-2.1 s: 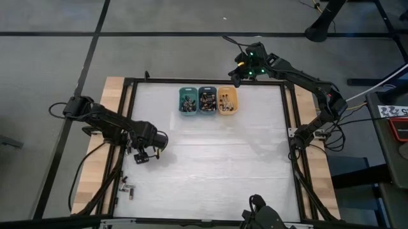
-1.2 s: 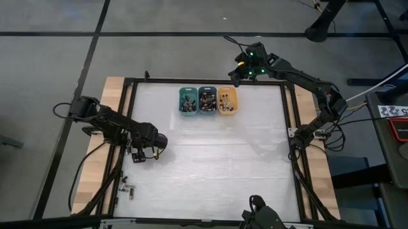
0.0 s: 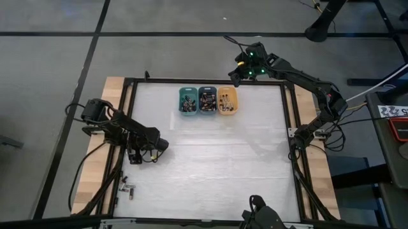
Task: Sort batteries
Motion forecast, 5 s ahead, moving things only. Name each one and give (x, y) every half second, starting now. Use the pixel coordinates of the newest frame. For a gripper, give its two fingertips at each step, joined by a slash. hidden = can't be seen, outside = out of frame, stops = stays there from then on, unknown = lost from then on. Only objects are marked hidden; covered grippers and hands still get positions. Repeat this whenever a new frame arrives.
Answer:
robot's left gripper: (129, 144)/(129, 156) (129, 144)/(129, 156) (129, 145)/(130, 154) (140, 142)/(141, 151) (160, 126)/(163, 134) (196, 97)/(201, 103) (207, 92)/(211, 98) (206, 91)/(210, 100) (201, 86)/(205, 97) (187, 89)/(190, 100) (177, 98)/(179, 110)

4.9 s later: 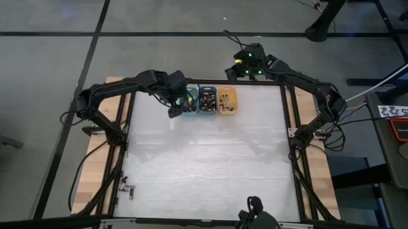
robot's left gripper: (176, 98)/(179, 109) (167, 98)/(172, 109) (158, 117)/(163, 128) (154, 125)/(159, 136) (151, 131)/(155, 143) (143, 140)/(147, 152) (137, 143)/(139, 155) (138, 139)/(137, 151) (129, 139)/(127, 150) (128, 141)/(127, 152) (126, 141)/(125, 153)

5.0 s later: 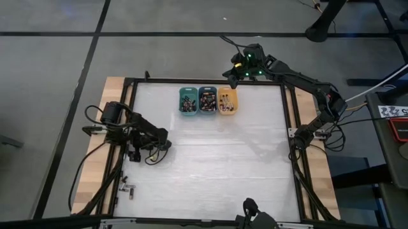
black and silver battery: (126, 153) (126, 154) (128, 155) (138, 163) (164, 185) (189, 205) hidden hidden hidden hidden hidden
robot's left gripper: (126, 141)/(125, 153) (126, 141)/(125, 152) (126, 142)/(125, 151) (145, 142)/(146, 149) (158, 141)/(161, 148) (169, 152)/(170, 158) (173, 154)/(172, 159) (188, 175)/(187, 180) (199, 203)/(198, 210) (200, 201)/(199, 214) (205, 206)/(204, 219)
robot's right gripper: (223, 75)/(223, 75) (223, 75)/(223, 75) (224, 79)/(224, 79) (224, 80)/(224, 80) (213, 109)/(213, 109) (224, 123)/(224, 123) (242, 150)/(242, 150) (238, 177)/(238, 177) (231, 193)/(231, 193) (224, 189)/(224, 189) (222, 188)/(222, 188)

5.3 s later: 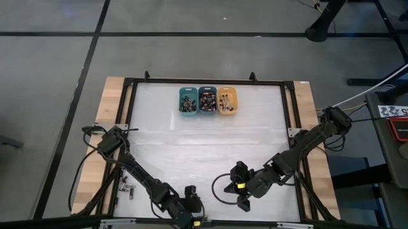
robot's left gripper: (203, 206)/(202, 218) (201, 207)/(200, 220) (202, 206)/(201, 218) (202, 197)/(201, 208) (204, 198)/(201, 206) (208, 201)/(203, 208) (204, 206)/(202, 209) (202, 203)/(201, 204) (199, 169)/(198, 171) (200, 99)/(201, 100) (206, 97)/(207, 98)
robot's right gripper: (224, 191)/(224, 191) (225, 192)/(225, 192) (225, 191)/(225, 191) (226, 190)/(226, 190) (226, 190)/(226, 190) (226, 190)/(226, 190) (225, 188)/(225, 188) (223, 185)/(223, 185) (233, 160)/(233, 160) (244, 118)/(244, 118) (230, 92)/(230, 92)

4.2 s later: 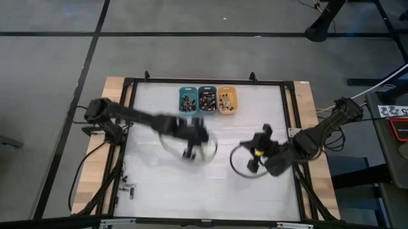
robot's left gripper: (204, 141)/(203, 143) (202, 94)/(203, 95) (206, 100)/(207, 101) (203, 100)/(205, 104) (196, 86)/(199, 92) (161, 121)/(162, 128) (137, 173)/(137, 178) (130, 191)/(134, 194) (128, 189)/(135, 193) (129, 191)/(135, 195) (128, 196)/(135, 200)
robot's right gripper: (239, 146)/(239, 146) (236, 106)/(236, 106) (228, 94)/(228, 94) (221, 99)/(221, 99) (218, 101)/(218, 101) (215, 104)/(215, 104) (212, 107)/(212, 107) (206, 110)/(206, 110) stops

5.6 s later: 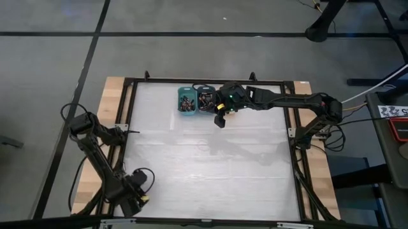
black and copper battery: hidden hidden (136, 197) (139, 195) (142, 193) (141, 190) (138, 186) hidden hidden hidden hidden
robot's left gripper: (134, 186)/(140, 192) (142, 176)/(144, 184) (144, 176)/(144, 185) (145, 175)/(145, 183) (145, 176)/(147, 180) (145, 173)/(149, 180) (143, 180)/(148, 187) (138, 183)/(144, 190) (138, 185)/(143, 191) (143, 182)/(144, 183) (159, 152)/(160, 153)
robot's right gripper: (206, 110)/(206, 110) (206, 111)/(206, 111) (207, 111)/(207, 111) (207, 111)/(207, 111) (209, 113)/(209, 113) (209, 113)/(209, 113) (209, 113)/(209, 113) (209, 113)/(209, 113) (209, 113)/(209, 113) (209, 113)/(209, 113) (217, 104)/(217, 104)

